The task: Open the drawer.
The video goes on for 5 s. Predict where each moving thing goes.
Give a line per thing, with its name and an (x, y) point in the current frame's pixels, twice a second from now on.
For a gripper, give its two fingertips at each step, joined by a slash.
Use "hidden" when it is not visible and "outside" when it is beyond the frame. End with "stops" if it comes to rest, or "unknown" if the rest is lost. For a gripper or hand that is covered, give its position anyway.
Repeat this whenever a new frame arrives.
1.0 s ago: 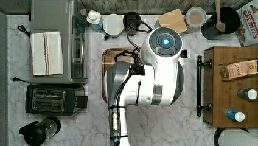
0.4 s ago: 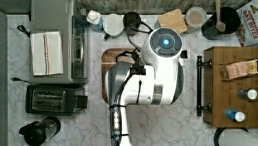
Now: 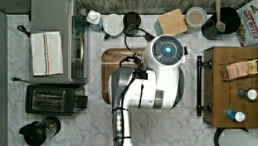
wooden drawer with black handle: (229, 86) (229, 86) (229, 86) (229, 86) (229, 86) (229, 86) (229, 86) (229, 86) (229, 86) (224, 86) (215, 86)
gripper: (159, 72)/(141, 62) (171, 76)/(152, 71) (195, 78)/(175, 75) (212, 83)/(193, 79) (211, 80)/(192, 78) (208, 80)/(189, 78) (206, 81)/(189, 79) (203, 83)/(186, 81) (202, 86)/(185, 84) (196, 85)/(180, 84) (188, 84)/(173, 80)

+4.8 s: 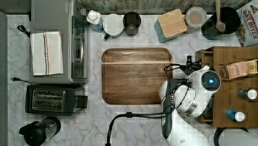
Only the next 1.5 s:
wooden drawer with black handle: (221, 86) (206, 86) (198, 86) (195, 86)
gripper: (192, 85)/(176, 82) (177, 84)/(161, 81) (163, 84)/(148, 81) (163, 84)/(147, 81)

